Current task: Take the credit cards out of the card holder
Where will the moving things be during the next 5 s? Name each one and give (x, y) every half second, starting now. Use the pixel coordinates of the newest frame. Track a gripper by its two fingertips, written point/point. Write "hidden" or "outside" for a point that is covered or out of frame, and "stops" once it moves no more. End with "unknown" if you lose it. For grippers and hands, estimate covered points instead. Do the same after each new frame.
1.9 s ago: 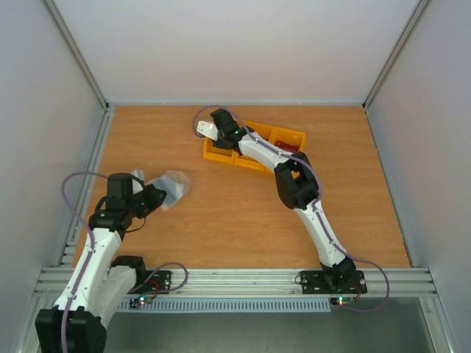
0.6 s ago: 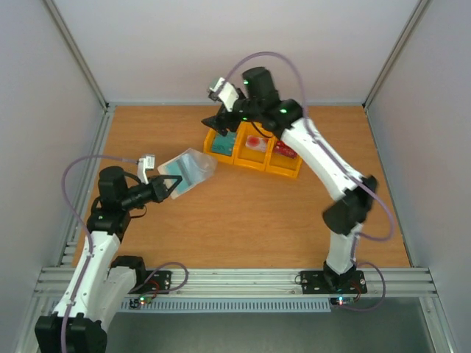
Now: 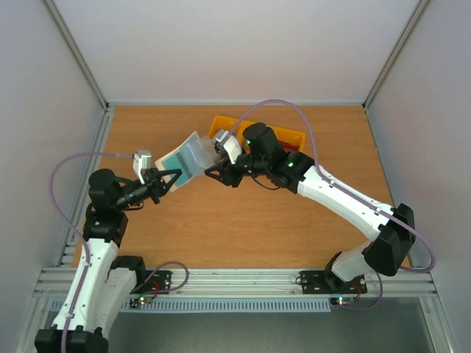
beige card holder with clear sleeves: (186, 160) (180, 160) (180, 162) (202, 204) (213, 220) (216, 217) (219, 214) (217, 206) (214, 196) (209, 204) (207, 202)
white card with red circles: hidden hidden hidden hidden hidden hidden hidden hidden (213, 199) (214, 212) (210, 209)
teal credit card: (179, 164) (173, 163) (172, 165) (196, 203) (208, 218) (211, 216) (214, 214) (227, 216) hidden hidden hidden
robot's left gripper: (178, 170)/(179, 170) (173, 168)/(174, 168) (173, 169)/(174, 169) (187, 202)/(187, 204) (189, 219)/(189, 221) (190, 218)/(190, 220) (193, 209)/(193, 224) (193, 200)/(194, 217) (189, 187)/(196, 202) (191, 186)/(198, 202) (199, 185)/(199, 198)
robot's right gripper: (206, 175)/(209, 164) (192, 169)/(192, 169) (200, 196)/(204, 172) (219, 194)/(217, 165) (213, 223)/(202, 196) (210, 214)/(210, 213) (222, 209)/(221, 208) (218, 205)/(218, 204) (210, 187)/(211, 185) (213, 208)/(213, 206) (207, 201)/(206, 199)

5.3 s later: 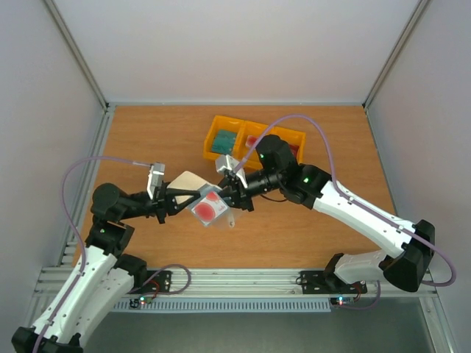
beige card holder with clear sleeves: (205, 199) (194, 193) (195, 201) (196, 199) (195, 198) (194, 202) (194, 206) (194, 208) (197, 212) (196, 209) (194, 205)
white card with red circles: (209, 207) (199, 199) (198, 209) hidden hidden hidden hidden hidden (199, 221) (199, 219) hidden
robot's left gripper: (199, 191)/(199, 192) (187, 182)/(187, 183) (192, 195)/(193, 196) (196, 198)/(196, 198) (196, 198)/(197, 199) (197, 201)/(198, 202) (198, 207)/(198, 208) stops
robot's right gripper: (208, 204)/(207, 199) (248, 192)/(247, 177) (195, 208)/(193, 203) (203, 208)/(198, 202) (203, 207)/(198, 202) (197, 210)/(197, 209) (197, 218)/(195, 216) (192, 221)/(189, 218) (193, 220)/(191, 217) (198, 215)/(195, 212) (204, 218)/(198, 211)

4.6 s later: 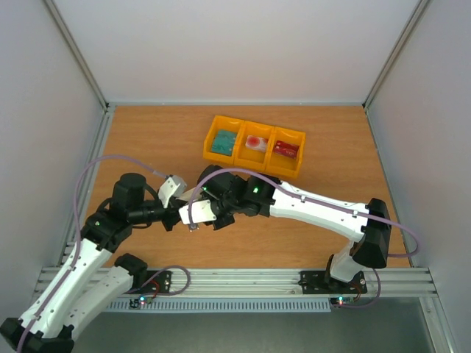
beige card holder with clear sleeves: (194, 206) (194, 205) (196, 204) (205, 202) (213, 200) (209, 201) (208, 201) (208, 205) stops
white card with red circles: hidden hidden hidden hidden (211, 200) (208, 203) (210, 209) (210, 214) (208, 217) (208, 219) (211, 215)
teal credit card: hidden hidden hidden hidden (216, 210) (210, 210) (210, 210) hidden hidden hidden (209, 221)
robot's left gripper: (197, 206)/(198, 206) (197, 205)/(198, 206) (199, 202)/(200, 202) (197, 196)/(206, 209) (200, 201)/(207, 223) (206, 210)/(207, 216) (205, 213)/(205, 214) (204, 216)/(204, 218) (203, 219)/(204, 221) (203, 219)/(204, 221) (202, 222)/(203, 224)
robot's right gripper: (201, 217)/(198, 212) (204, 218)/(198, 212) (198, 207)/(197, 206) (211, 204)/(211, 204) (212, 204)/(212, 204) (206, 202)/(206, 201) (209, 202)/(208, 195) (210, 205)/(209, 201) (207, 216)/(204, 210) (205, 221)/(203, 218) (205, 211)/(205, 211)

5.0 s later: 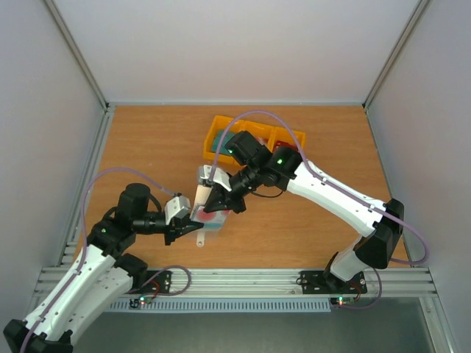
beige card holder with clear sleeves: (209, 208) (208, 210) (208, 210) (207, 210) (207, 210) (207, 211) (206, 206) (202, 196) (191, 187) stops
white card with red circles: (211, 215) (209, 220) (208, 221) (208, 221) (208, 221) (212, 215) (218, 195) (226, 167) (247, 133) (253, 134) (255, 140)
teal credit card: (209, 221) (208, 221) hidden hidden hidden (208, 222) (206, 215) (201, 202) (190, 194) (188, 192) (187, 192)
robot's left gripper: (202, 223)/(202, 224) (202, 223)/(202, 225) (202, 222)/(202, 224) (201, 223)/(202, 224) (201, 223)/(202, 224) (201, 224)/(202, 226) (201, 223)/(201, 225) (197, 209)/(198, 210) (186, 202)/(188, 202) stops
robot's right gripper: (205, 211)/(205, 210) (208, 208)/(207, 207) (204, 217)/(202, 211) (199, 220)/(197, 217) (198, 219)/(198, 218) (200, 211)/(200, 210) (206, 193)/(206, 193) (220, 154)/(220, 153) (241, 121)/(241, 121) (248, 120)/(248, 120) (247, 135)/(247, 135)

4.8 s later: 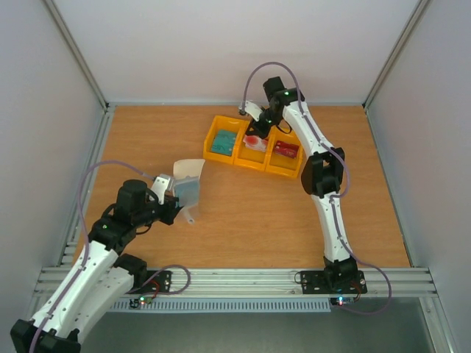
beige card holder with clear sleeves: (188, 186) (188, 186) (188, 187) (188, 187) (188, 187) (193, 186) (198, 185) (199, 184) (203, 189) (210, 193) (214, 194)
teal credit card: (187, 192) (187, 192) (187, 193) (187, 193) (188, 193) (193, 192) (200, 192) (201, 191) (203, 195) (209, 200) (213, 201)
robot's left gripper: (183, 200)/(185, 200) (183, 200)/(185, 200) (183, 201)/(185, 201) (183, 201)/(185, 201) (183, 201)/(185, 201) (190, 199)/(192, 199) (197, 200)/(197, 201) (198, 199)/(199, 200) (201, 205)/(202, 206) (203, 207)/(204, 211) (203, 205)/(204, 213)
robot's right gripper: (247, 134)/(247, 134) (247, 134)/(247, 134) (247, 136)/(247, 136) (247, 134)/(247, 132) (247, 132)/(246, 122) (241, 114)/(244, 99) (220, 195)/(220, 168) (207, 212)/(204, 184) (206, 202)/(203, 190) (210, 194)/(210, 193) (219, 190)/(219, 190)

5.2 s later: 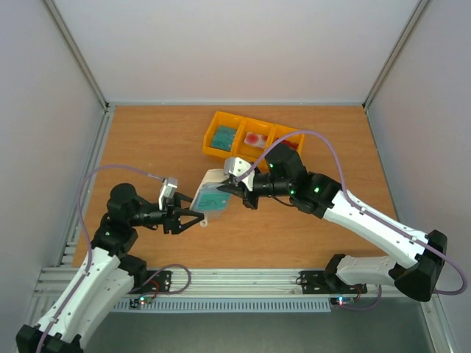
beige card holder with clear sleeves: (213, 194) (210, 194) (207, 194) (208, 190) (207, 190) (206, 190) (209, 200) (209, 203) stops
teal credit card: (212, 200) (210, 202) (207, 204) (208, 199) (208, 197) (208, 198) (211, 210) (212, 217) (211, 219) (207, 216) (205, 214)
robot's left gripper: (202, 204)/(203, 216) (199, 206)/(200, 215) (197, 195)/(201, 205) (202, 200)/(202, 200) (201, 203)/(202, 203) (201, 202)/(201, 203) (204, 210)/(204, 212) (204, 216)/(204, 217) (204, 215)/(204, 216) (204, 210)/(204, 211) (203, 208)/(204, 209)
robot's right gripper: (218, 188)/(218, 188) (215, 187)/(215, 187) (212, 192)/(212, 192) (212, 189)/(212, 180) (219, 170)/(223, 156) (208, 200)/(206, 191) (210, 206)/(209, 198) (211, 210)/(208, 201) (210, 215)/(207, 207) (209, 218)/(206, 210) (207, 214)/(206, 209)

